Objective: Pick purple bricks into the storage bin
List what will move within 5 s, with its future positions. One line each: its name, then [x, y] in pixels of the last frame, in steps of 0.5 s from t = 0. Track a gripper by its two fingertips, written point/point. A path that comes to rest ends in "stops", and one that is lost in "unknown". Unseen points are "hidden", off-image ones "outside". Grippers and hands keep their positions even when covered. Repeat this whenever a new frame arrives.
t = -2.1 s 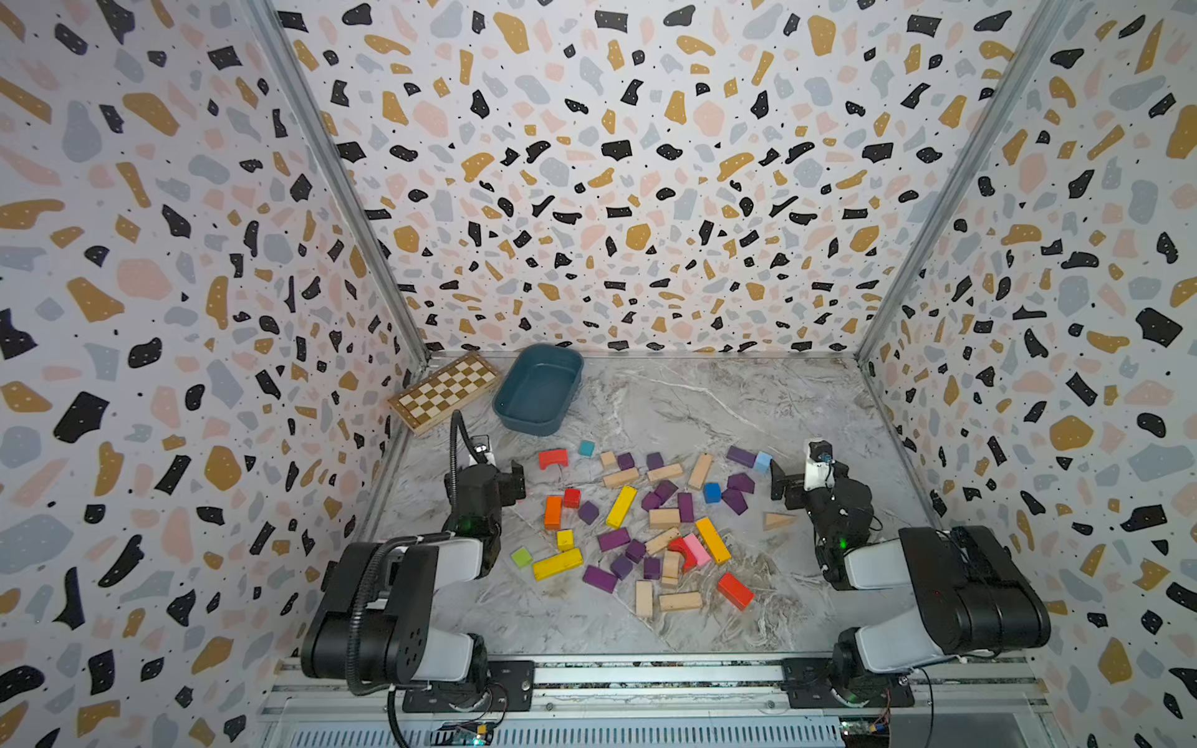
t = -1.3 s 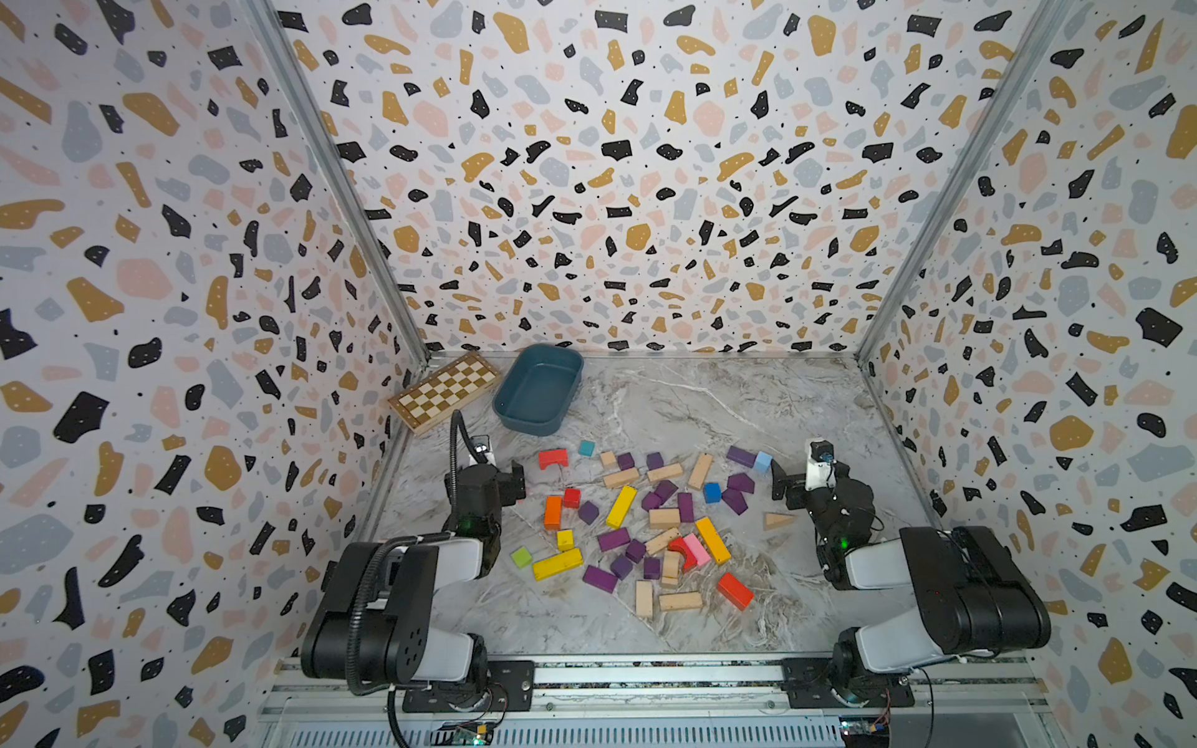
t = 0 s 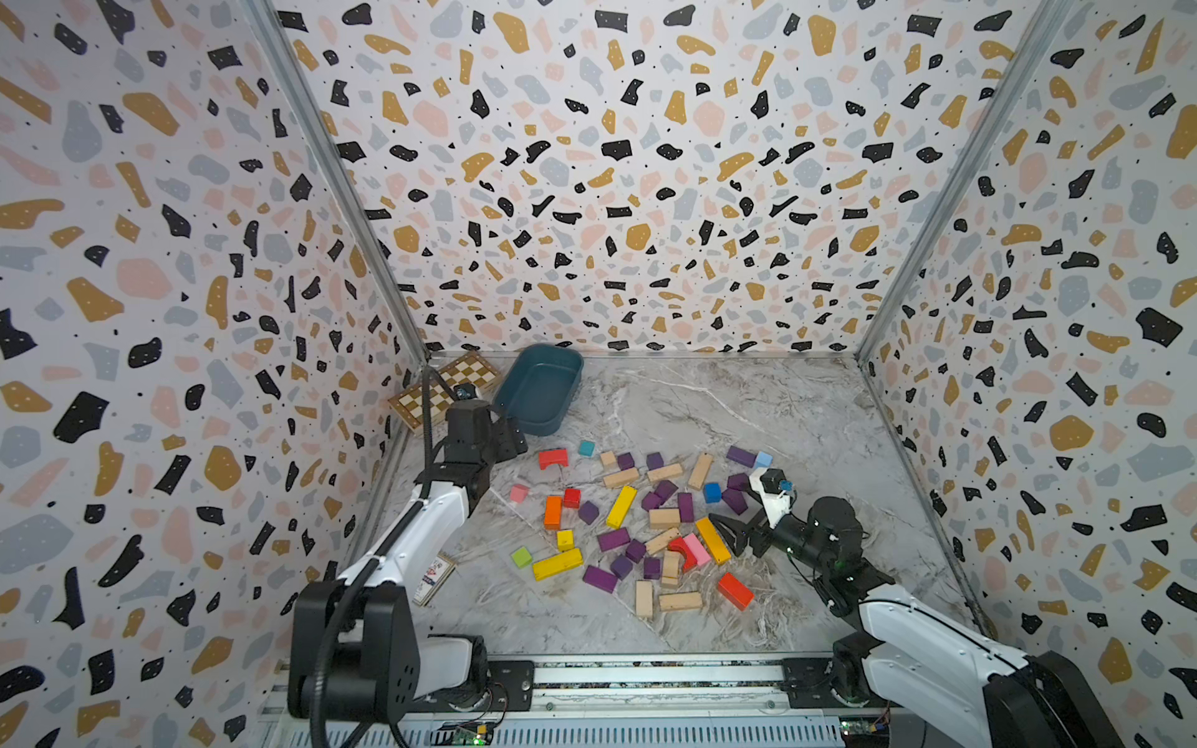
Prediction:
teal storage bin: [537, 387] [537, 387] [538, 387] [545, 390] [557, 391] [581, 385] [606, 378] [639, 388] [645, 395] stops
robot's left gripper: [471, 439]/[515, 426] [509, 435]/[540, 421] [513, 431]/[539, 418] [514, 424]/[537, 413] [520, 428]/[533, 422] [530, 404]/[532, 403] [551, 379]/[553, 379] [598, 389]/[600, 388] [600, 394]/[601, 394] [595, 401]/[600, 400] [580, 392]/[612, 385]

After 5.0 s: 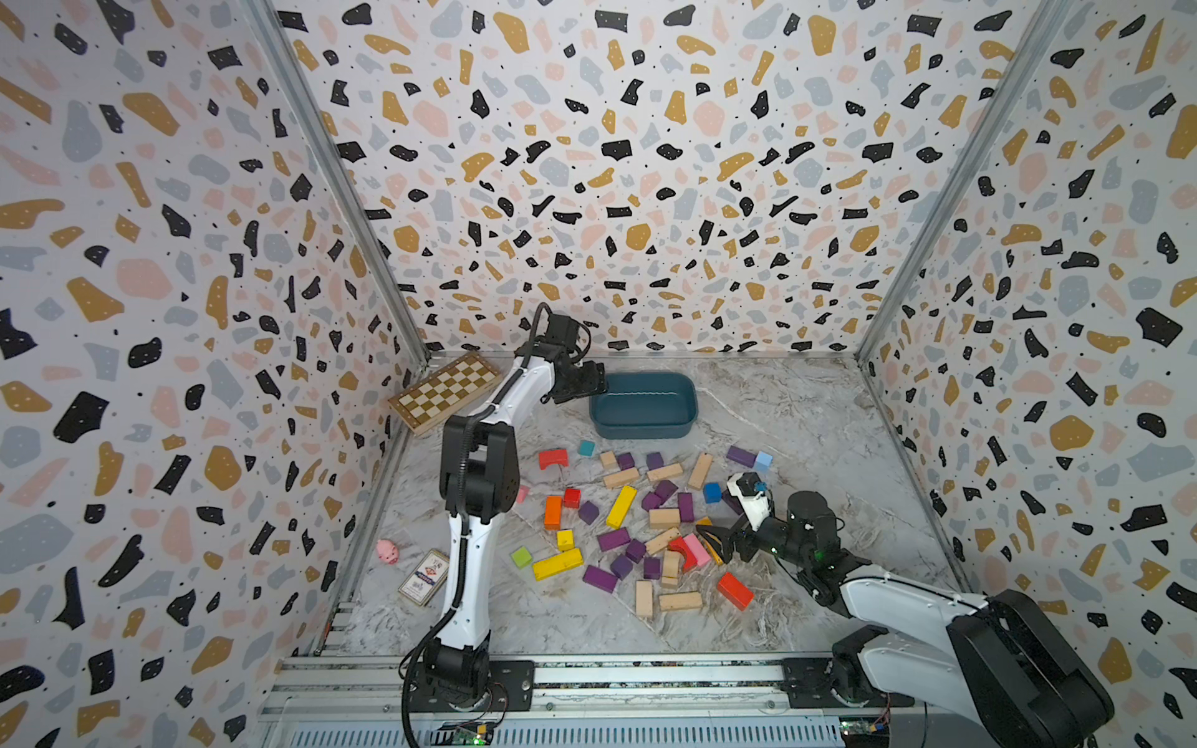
long purple brick: [741, 456] [741, 456] [741, 456] [741, 456] [741, 456] [741, 456] [741, 460] [741, 456] [741, 428] [711, 414] [681, 399]
robot's left gripper: [580, 392]/[612, 385] [541, 400]/[586, 404] [525, 488]/[569, 494] [537, 496]/[578, 504] stops
robot's right gripper: [697, 528]/[725, 498] [696, 528]/[724, 498] [714, 453]/[756, 439] [730, 472]/[766, 469] [719, 447]/[753, 439] [728, 453]/[756, 442] [727, 461]/[751, 451] [731, 456]/[743, 451] [730, 427]/[742, 423] [684, 387]/[697, 385] [663, 398]/[675, 400]

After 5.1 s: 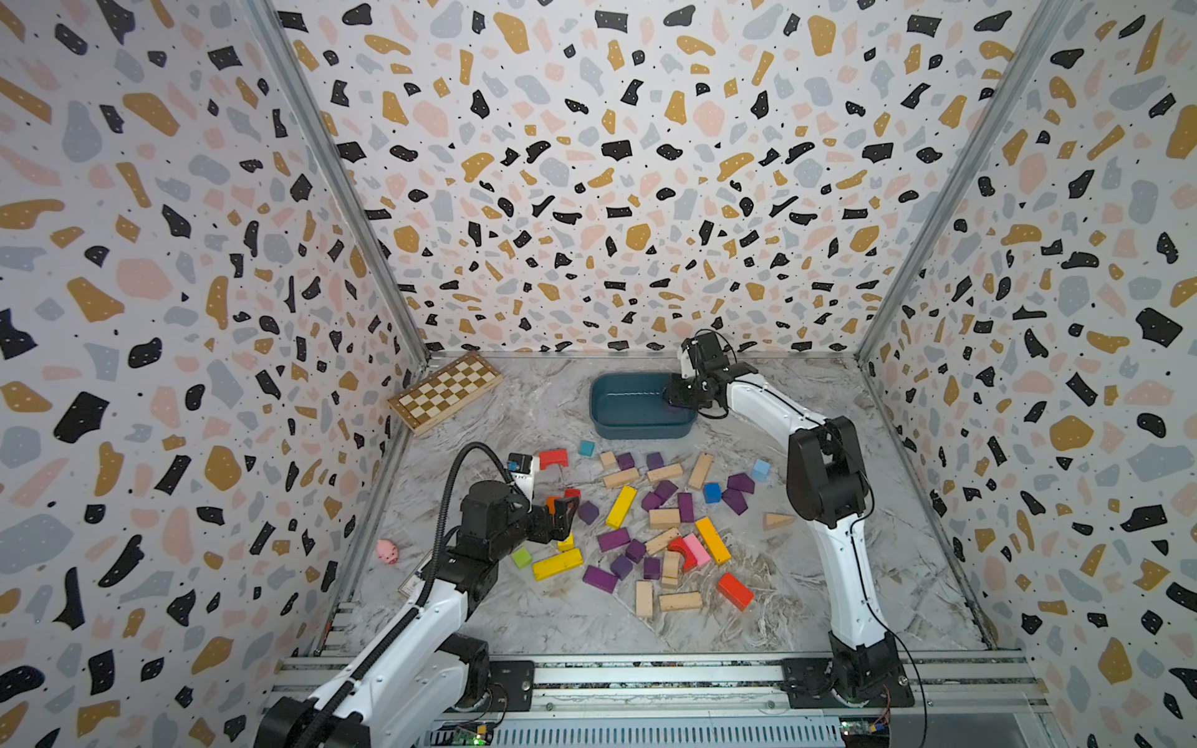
robot's right gripper: [662, 395]/[674, 397] [666, 398]/[677, 400] [674, 399]/[687, 400] [669, 397]/[691, 396] [646, 370]/[687, 362] [703, 437]/[747, 421] [741, 491]/[787, 484] [747, 491]/[792, 486] [745, 492]/[790, 486] [738, 495]/[782, 489] [729, 485]/[767, 479]

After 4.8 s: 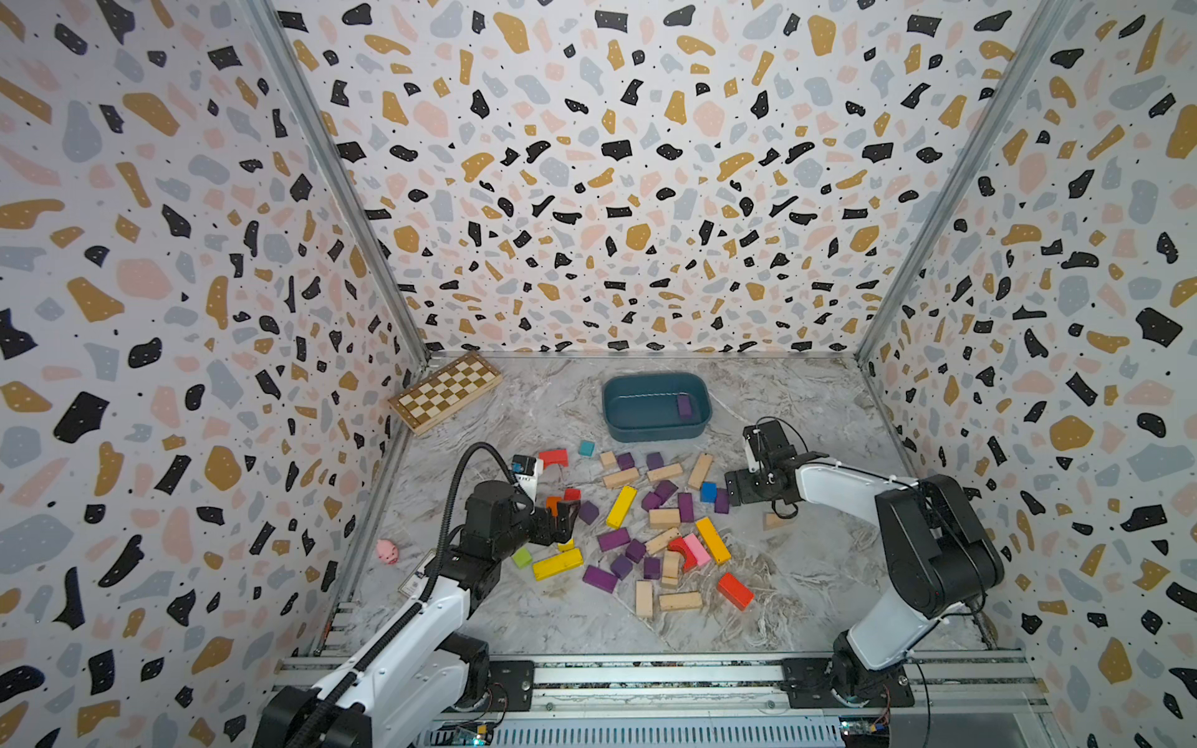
purple brick: [737, 484] [736, 482] [735, 481] [737, 481] [739, 449] [703, 405] [677, 401] stops
robot's right gripper: [731, 490]/[773, 484] [727, 481]/[759, 476] [729, 481]/[751, 477] [735, 480]/[749, 478] [732, 444]/[747, 442] [691, 396]/[704, 393] [661, 397]/[674, 395] [656, 404]/[668, 402] [661, 402]/[673, 400] [664, 399]/[677, 398] [664, 391]/[677, 389]

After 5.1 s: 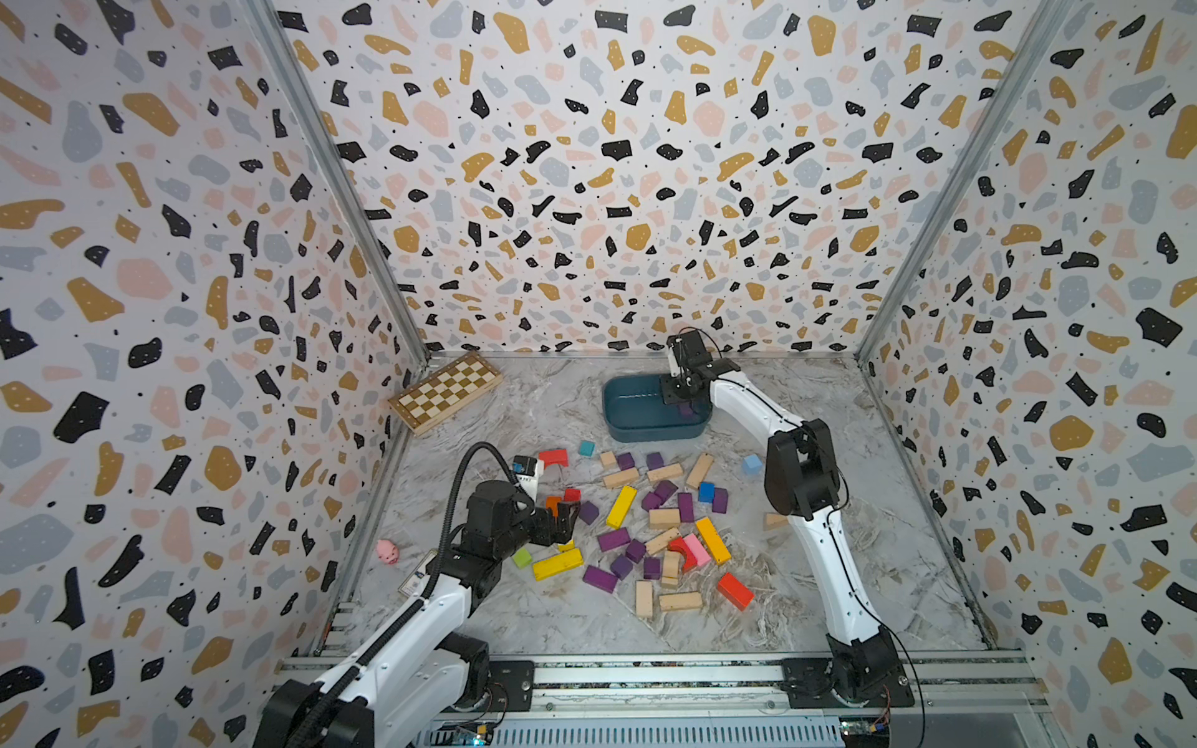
robot's right gripper: [664, 391]/[677, 389] [664, 393]/[677, 391] [661, 397]/[679, 394] [659, 397]/[682, 393] [651, 374]/[690, 364] [680, 432]/[723, 419] [712, 508]/[755, 501] [710, 512]/[744, 508] [715, 504]/[740, 502] [722, 502]/[737, 501] [725, 499]/[739, 498]

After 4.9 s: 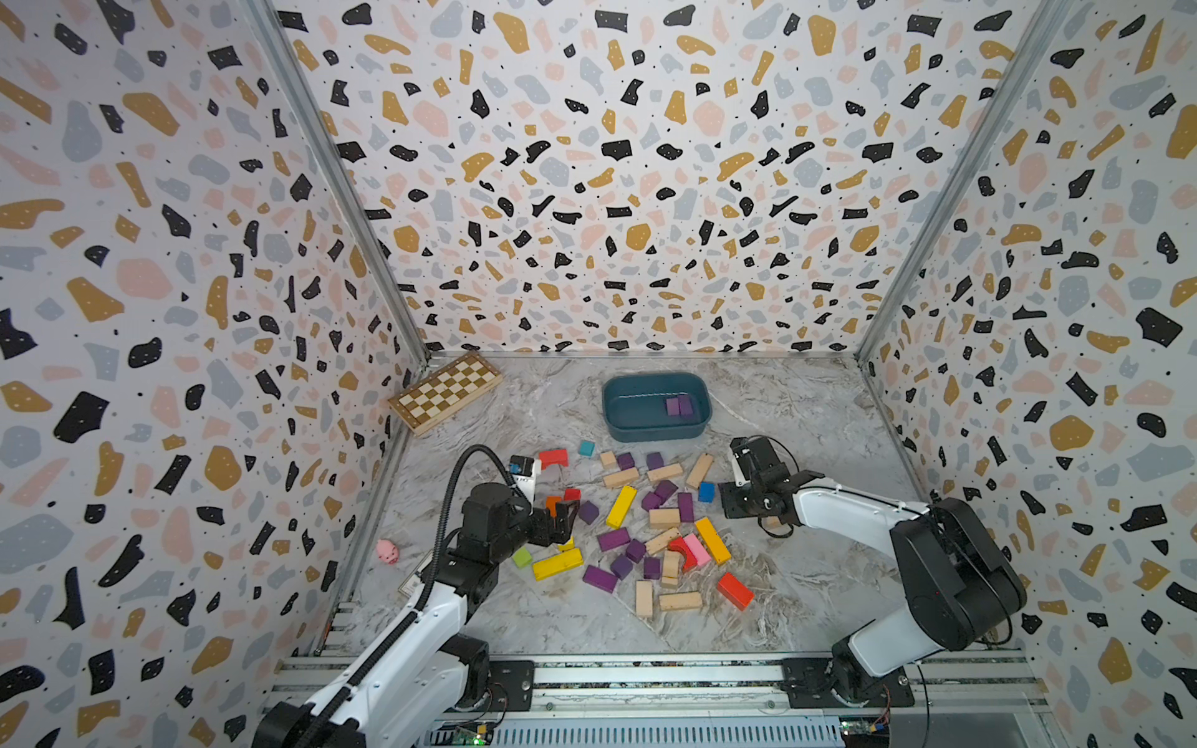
purple brick: [726, 499] [724, 481] [692, 424] [672, 416] [660, 411] stops
robot's right gripper: [725, 500]/[739, 499] [722, 477]/[736, 476] [685, 417]/[699, 414] [656, 404]/[669, 402] [651, 414]/[663, 412] stops

